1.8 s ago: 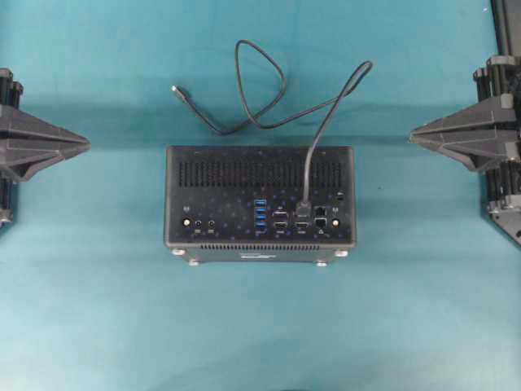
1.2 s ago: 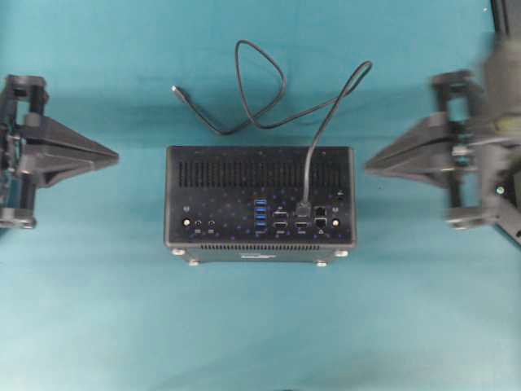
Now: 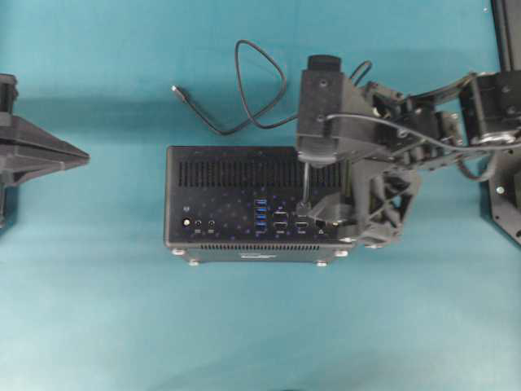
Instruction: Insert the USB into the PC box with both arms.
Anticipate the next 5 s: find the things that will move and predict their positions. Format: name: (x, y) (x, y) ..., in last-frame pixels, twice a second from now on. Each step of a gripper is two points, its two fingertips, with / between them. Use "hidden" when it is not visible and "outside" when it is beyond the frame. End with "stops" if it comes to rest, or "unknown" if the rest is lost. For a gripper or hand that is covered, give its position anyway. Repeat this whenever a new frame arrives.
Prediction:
black USB cable: (279, 118) (278, 117) (276, 115) (273, 110) (270, 106) (264, 105) (261, 106) (260, 106) (260, 107) stops
left gripper: (89, 155)/(89, 160) (83, 155)/(83, 160) (78, 156)/(78, 160) (76, 156)/(76, 160) (75, 156)/(75, 160) (74, 156)/(74, 161) stops
right gripper: (311, 200)/(309, 215) (303, 204)/(302, 214) (295, 205)/(295, 211) (290, 196)/(289, 203) (282, 189)/(281, 196) (263, 187)/(263, 193) (254, 186)/(254, 193) (253, 187)/(253, 194) (252, 189)/(252, 196) (252, 192)/(252, 199) (252, 195)/(252, 202)

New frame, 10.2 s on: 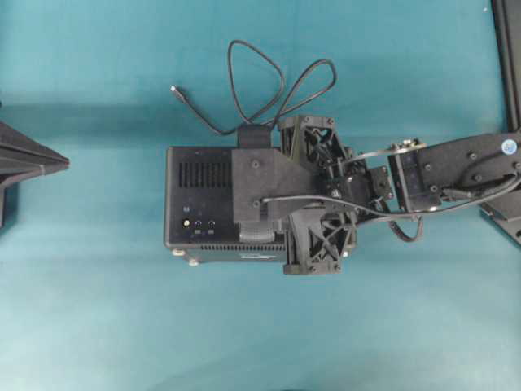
right gripper: (252, 201)/(252, 208) (254, 201)/(254, 208) (254, 201)/(254, 208) (255, 202)/(255, 209) (254, 198)/(254, 204) (247, 196)/(247, 202) (247, 198)/(247, 205) (250, 199)/(250, 208) (246, 197)/(246, 205) stops

